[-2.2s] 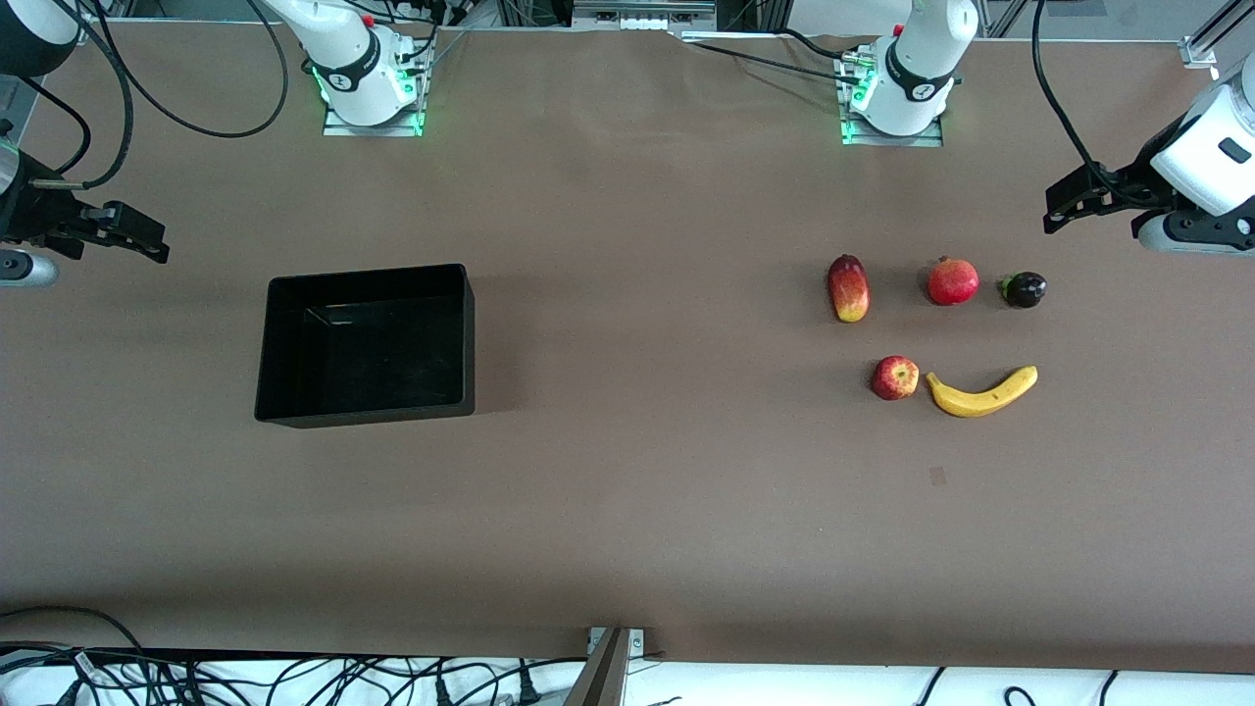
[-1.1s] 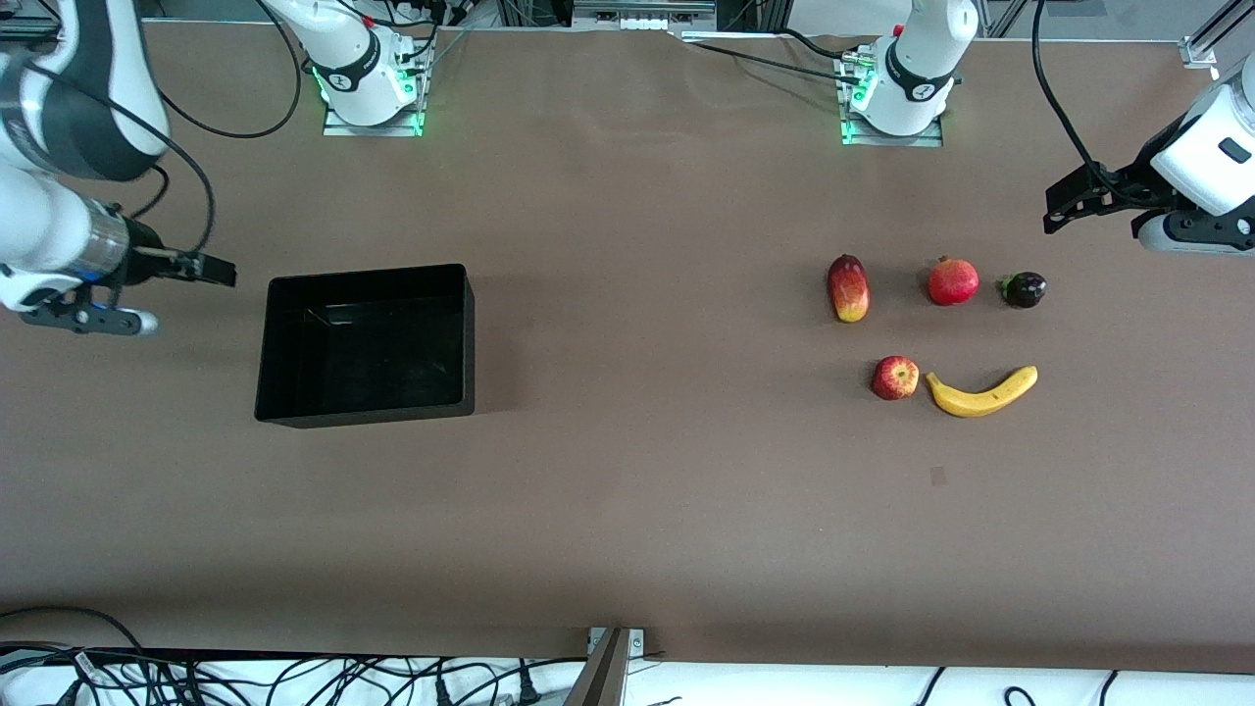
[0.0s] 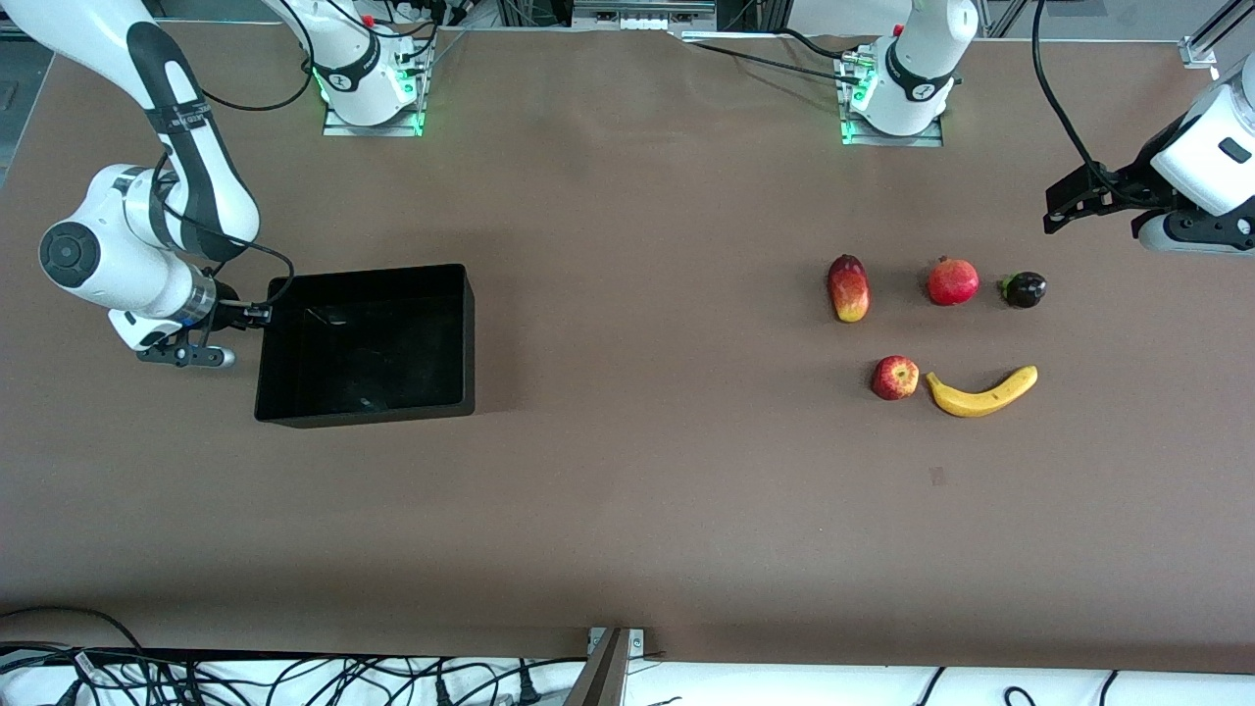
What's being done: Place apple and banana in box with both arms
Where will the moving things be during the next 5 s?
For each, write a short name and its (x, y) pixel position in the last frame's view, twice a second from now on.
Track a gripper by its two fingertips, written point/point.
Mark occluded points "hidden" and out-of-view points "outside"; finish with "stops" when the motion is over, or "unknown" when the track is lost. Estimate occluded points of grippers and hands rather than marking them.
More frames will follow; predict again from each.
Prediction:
black box: (365, 345) (366, 354) (392, 360) (531, 350) (692, 340) (715, 337) (731, 332) stops
robot's left gripper: (1049, 226)/(1129, 231) (1049, 226)/(1129, 231) (1049, 226)/(1129, 231) (1048, 227)/(1129, 231) (1047, 228)/(1128, 233) (1045, 228)/(1125, 233) (1045, 228)/(1126, 233) (1041, 228)/(1122, 234) (1009, 254)/(1086, 263) (968, 312)/(1035, 320) (931, 349)/(990, 359)
robot's right gripper: (244, 326)/(281, 329) (280, 343)/(282, 343) (291, 345)/(294, 345) (450, 320)/(453, 320) (594, 314)/(597, 314) (625, 315)/(628, 315) (628, 320)/(640, 320) (473, 326)/(533, 334) (218, 308)/(291, 317) (127, 276)/(202, 275) (106, 267)/(183, 264)

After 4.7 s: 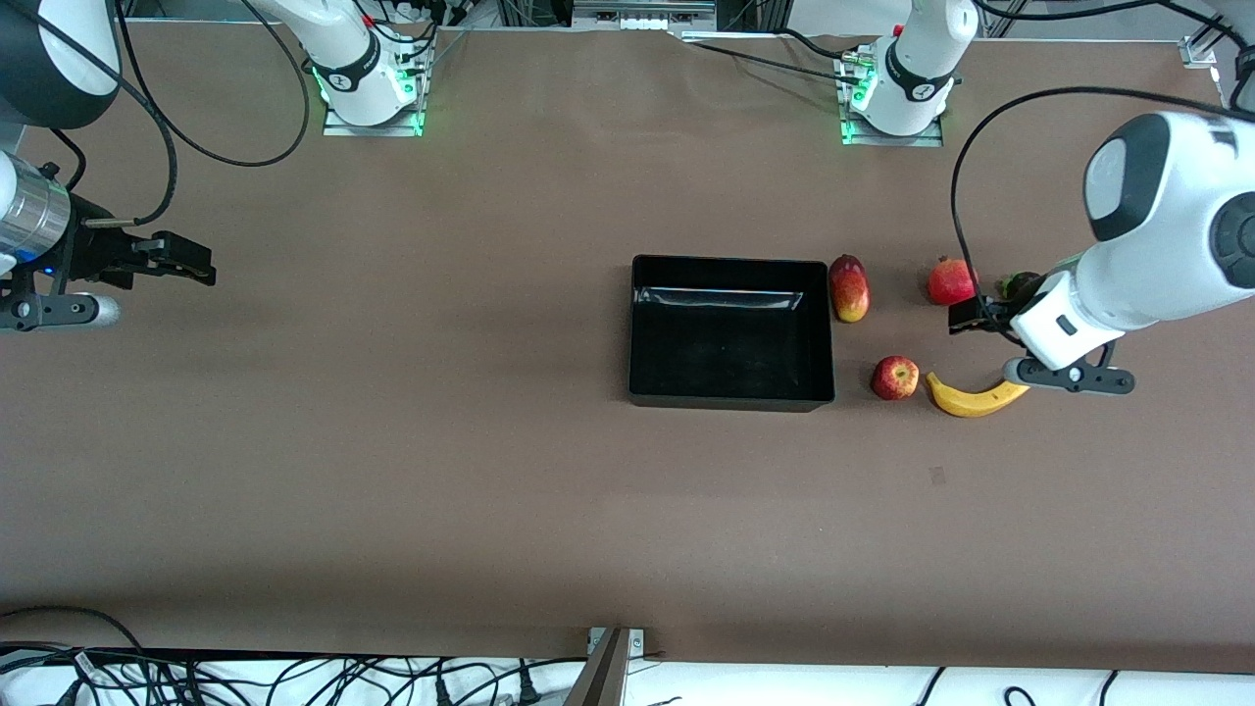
red-yellow apple: (896, 377) (896, 377) (896, 377) (895, 377) (892, 378) hidden hidden hidden hidden hidden (663, 326)
robot's left gripper: (955, 326)/(1019, 334) (915, 357)/(972, 370) (876, 372)/(926, 386) (868, 370)/(916, 385) (873, 374)/(906, 387) (830, 349)/(867, 367) (697, 306)/(732, 318) (652, 319)/(685, 329) (649, 323)/(685, 334) (673, 317)/(726, 329) (833, 342)/(890, 362)
robot's right gripper: (131, 280)/(207, 276) (79, 252)/(156, 250) (49, 236)/(128, 237) stops

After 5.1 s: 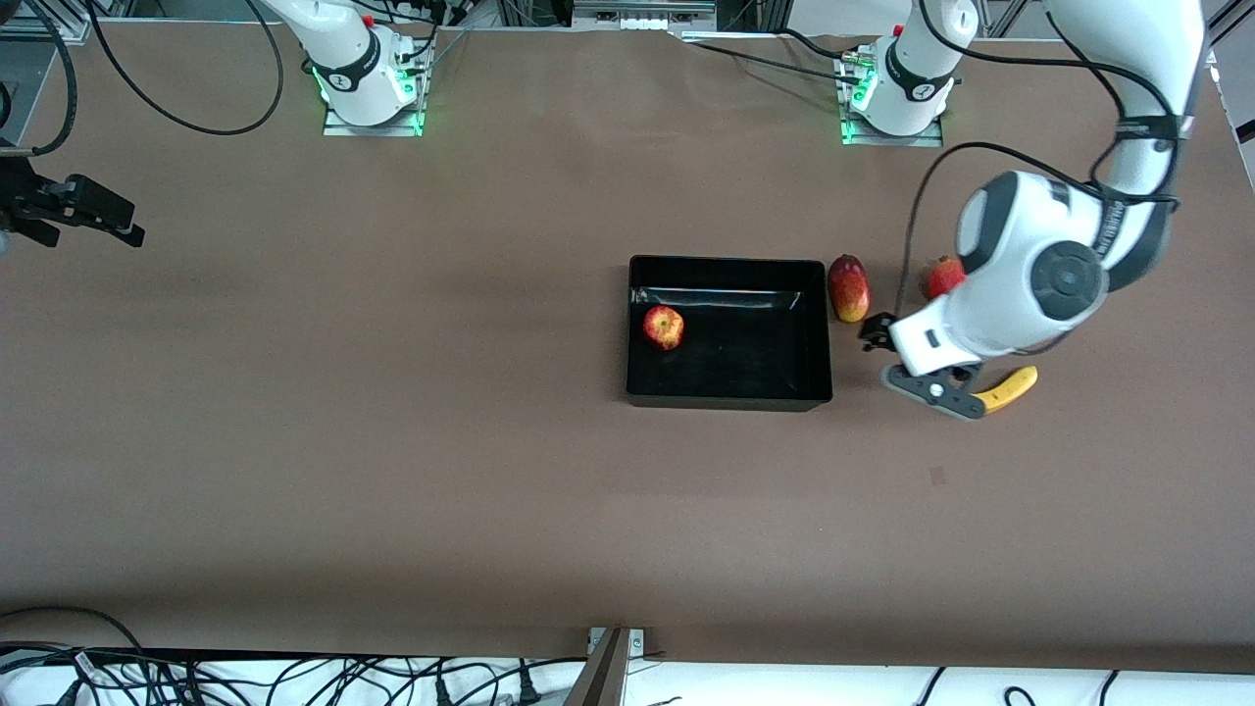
yellow banana: (982, 396) (982, 396) (981, 395) (972, 391) (942, 376) (816, 335) (780, 328) (760, 326) stops
robot's left gripper: (868, 346)/(923, 370) (954, 366)/(995, 404) (965, 373)/(996, 416) (964, 385)/(982, 409) (948, 378)/(960, 394) (816, 330)/(829, 346) (762, 307)/(775, 321) (759, 320)/(771, 334) (759, 330)/(771, 344) (755, 329)/(774, 353) (778, 337)/(817, 379)

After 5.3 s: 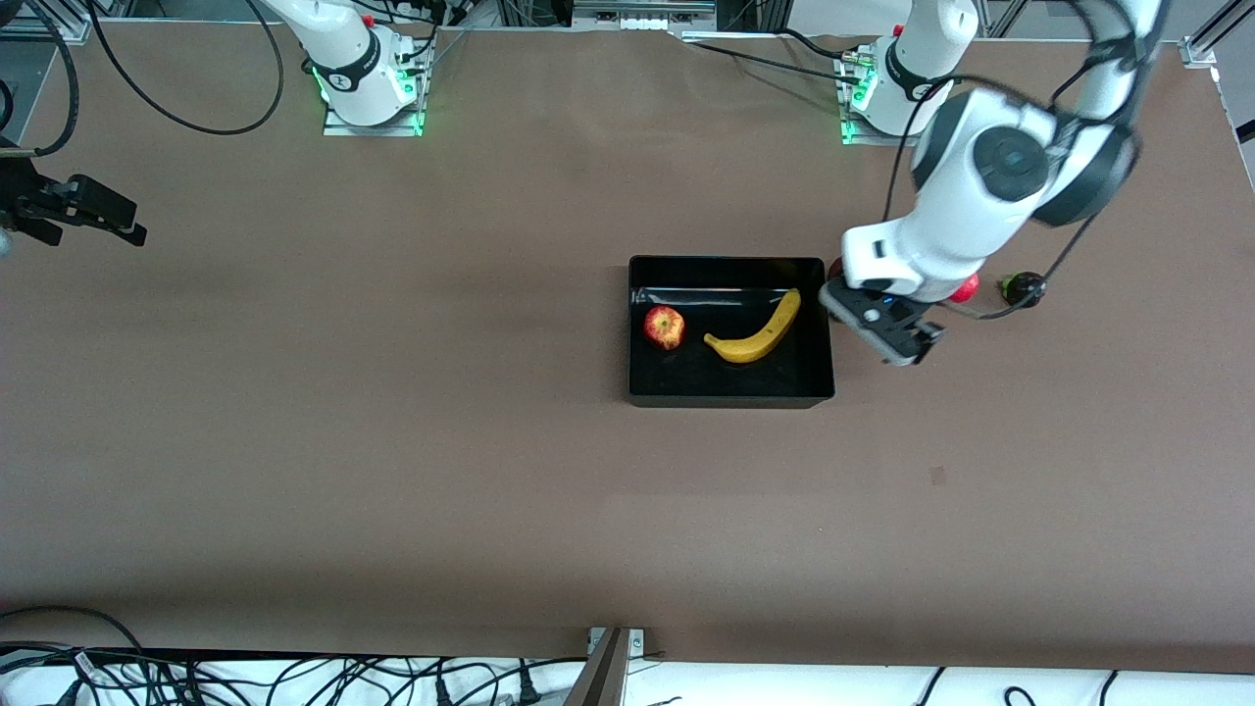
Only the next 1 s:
robot's left gripper: (839, 313)/(888, 355) (976, 262)/(1044, 293) (1026, 243)/(1102, 262)

